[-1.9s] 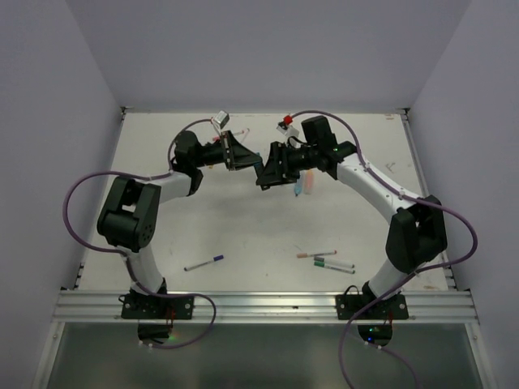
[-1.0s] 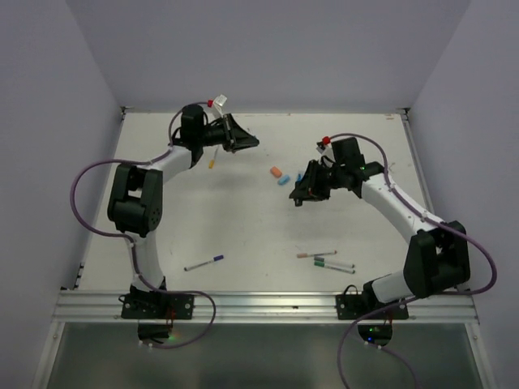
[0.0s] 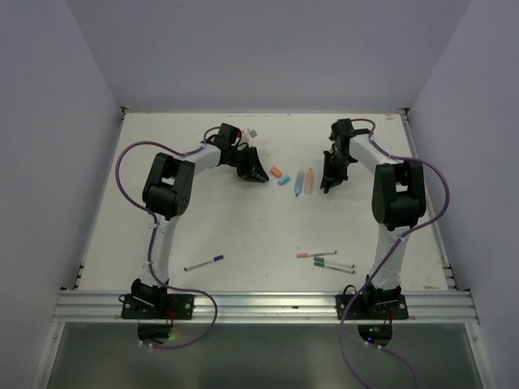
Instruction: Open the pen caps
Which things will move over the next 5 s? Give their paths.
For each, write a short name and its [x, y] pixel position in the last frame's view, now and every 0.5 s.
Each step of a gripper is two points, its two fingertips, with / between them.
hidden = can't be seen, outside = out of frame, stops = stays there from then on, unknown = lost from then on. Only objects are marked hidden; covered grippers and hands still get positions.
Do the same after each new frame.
black highlighter body with blue tip: [327, 182] [322, 186] [317, 186] hidden hidden hidden hidden hidden hidden hidden hidden
white pen with yellow tip: hidden hidden hidden hidden [216, 152] [216, 152] [216, 152] [216, 152] [217, 155] [222, 161] [230, 169]
yellow pen cap: hidden hidden hidden hidden hidden hidden [212, 164] [212, 164] [213, 166] [218, 173] [224, 182]
robot's left gripper: [266, 180]/[268, 179] [266, 179]/[271, 177] [266, 180]/[272, 177] [256, 186]/[264, 182] [231, 174]/[242, 172] [205, 169]/[217, 166] [202, 156]/[212, 155] [206, 158]/[215, 158] [211, 161]/[214, 161] [213, 183]/[214, 183] [232, 184]/[233, 184]
robot's right gripper: [323, 188]/[326, 188] [318, 189]/[324, 190] [314, 184]/[323, 186] [314, 184]/[326, 185] [294, 215]/[306, 213] [287, 214]/[299, 213] [288, 213]/[301, 211] [288, 213]/[301, 211] [289, 211]/[301, 210] [285, 210]/[298, 209] [257, 189]/[268, 192]

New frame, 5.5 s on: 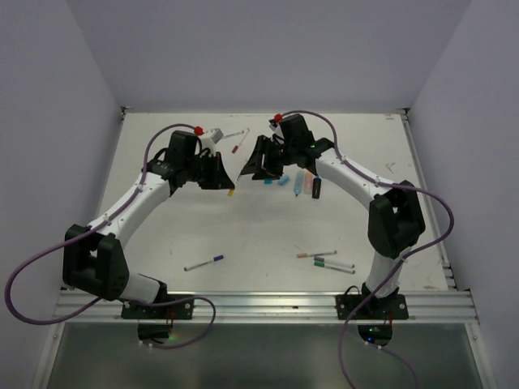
white pen with yellow tip: [238, 177] [239, 176] [239, 177] [239, 177] [243, 176] [258, 192] [273, 208] [274, 218] [270, 219] stops
yellow pen cap: [231, 191] [232, 191] [234, 194] hidden [239, 195] hidden hidden [238, 217] [246, 223] [257, 232] [267, 241]
robot's left gripper: [233, 186]/[233, 186] [234, 185]/[234, 185] [230, 190]/[237, 190] [233, 193]/[240, 193] [242, 197]/[242, 197] [245, 198]/[245, 198] [229, 207]/[229, 207] [238, 215]/[239, 214] stops
robot's right gripper: [242, 173]/[252, 177] [238, 171]/[244, 175] [236, 172]/[237, 173] [235, 171]/[236, 172] [241, 174]/[242, 175] [257, 145]/[258, 146] [270, 205]/[273, 205] [272, 218]/[274, 218] [268, 215]/[270, 215] [267, 214]/[270, 214] [268, 215]/[277, 215]

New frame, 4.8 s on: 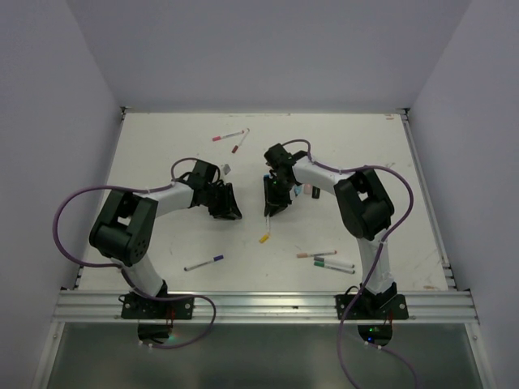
robot's left gripper: [235, 217]/[241, 216] [235, 217]/[241, 216] [244, 221]/[253, 222] [263, 230]/[272, 235] [265, 237]/[273, 242] [266, 237]/[272, 242] [266, 238]/[271, 242] [269, 244]/[274, 247] [267, 243]/[277, 249] [267, 243]/[275, 248] [269, 245]/[272, 246]
robot's right gripper: [267, 214]/[271, 214] [276, 218]/[286, 217] [277, 231]/[288, 232] [312, 194]/[323, 200] [322, 192]/[331, 199] [322, 193]/[331, 200] [323, 194]/[332, 201] [323, 199]/[333, 205] stops

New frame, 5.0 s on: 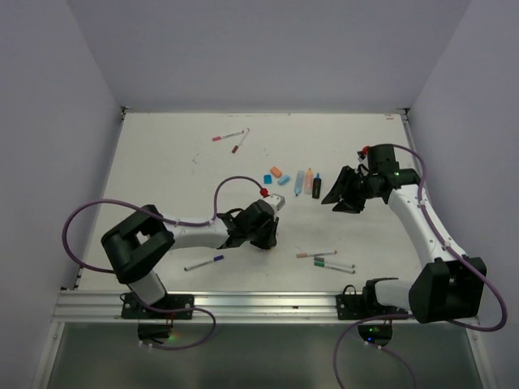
yellow pen cap: hidden [271, 246] [258, 224] [252, 218] [247, 214] stops
white pen with brown tip: [242, 139] [242, 139] [242, 139] [242, 139] [242, 139] [242, 139] [242, 139] [242, 139] [242, 139] [242, 139] [249, 148]
brown pen cap: [234, 149] [234, 149] [234, 149] [234, 149] [234, 149] hidden [234, 149] [234, 149] [234, 149] [234, 149] [241, 160]
robot's left gripper: [269, 245]/[273, 246] [269, 242]/[271, 243] [257, 221]/[259, 221] [250, 210]/[251, 210] [241, 210]/[247, 210] [216, 211]/[241, 213] [222, 151]/[246, 154] [225, 139]/[238, 143] [229, 147]/[243, 151] [236, 147]/[240, 148] [240, 157]/[241, 157]
robot's right gripper: [323, 202]/[333, 208] [323, 202]/[333, 208] [323, 202]/[333, 208] [324, 202]/[334, 208] [324, 202]/[334, 208] [322, 203]/[332, 209] [318, 200]/[328, 207] [314, 198]/[324, 204] stops

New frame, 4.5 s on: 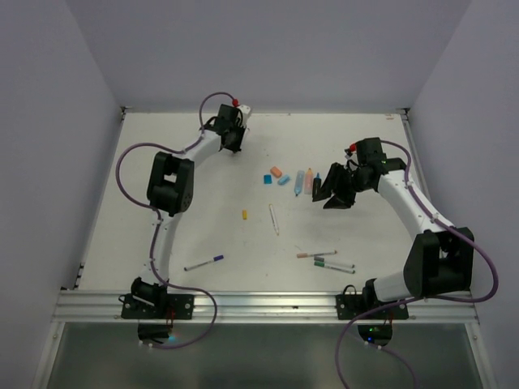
white pen with brown tip: [242, 139] [249, 149] [256, 158] [264, 173] [265, 174] [267, 175] [267, 176] [264, 170] [269, 164] [289, 196] [294, 215]
brown pen cap: [234, 149] [241, 160] [248, 171] [255, 186] [258, 189] [259, 193] [259, 194] [261, 197] [254, 193] [237, 203] [235, 210]
robot's left gripper: [237, 147]/[239, 148] [241, 159]/[241, 159] [251, 162]/[252, 162] [258, 181]/[258, 181] [261, 181]/[262, 181] [259, 188]/[266, 189] [259, 191]/[264, 192] [263, 193]/[264, 193] [260, 189]/[260, 190] [232, 205]/[233, 205] [237, 208]/[237, 208]
robot's right gripper: [314, 200]/[324, 206] [314, 199]/[323, 205] [285, 178]/[295, 183] [267, 164]/[276, 169] [266, 167]/[270, 170] [264, 170]/[265, 171] [264, 171]/[265, 172] [263, 171]/[264, 172] [261, 158]/[262, 159] [289, 197]/[292, 198] [291, 213]/[293, 213]

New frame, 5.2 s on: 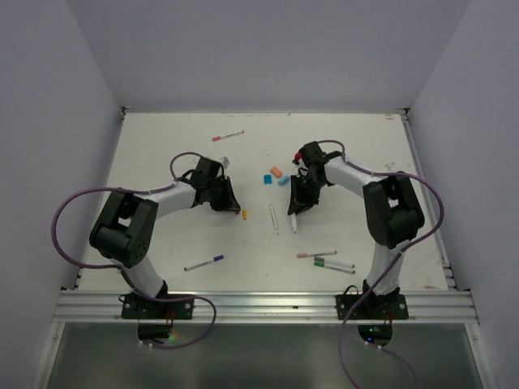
white pen with brown tip: [294, 217] [286, 217] [281, 216] [278, 218] stops
white pen with pink cap: [228, 135] [228, 135] [228, 135] [228, 135] [228, 135] [228, 135] [228, 135] [228, 135] hidden [225, 138] [226, 152]
robot's left gripper: [237, 208]/[239, 208] [238, 212]/[241, 211] [234, 212]/[245, 209] [217, 184]/[236, 182] [215, 132]/[235, 136] [214, 126]/[231, 138] [221, 126]/[239, 140] [225, 135]/[243, 144] [218, 143]/[232, 146] [221, 146]/[221, 146] [233, 169]/[233, 169]
robot's right gripper: [290, 214]/[292, 214] [281, 213]/[283, 213] [279, 213]/[281, 213] [273, 213]/[280, 213] [272, 207]/[283, 208] [281, 220]/[292, 220] [288, 225]/[299, 225] [285, 220]/[296, 220] [286, 213]/[296, 213] [291, 208]/[302, 208] [278, 196]/[291, 197]

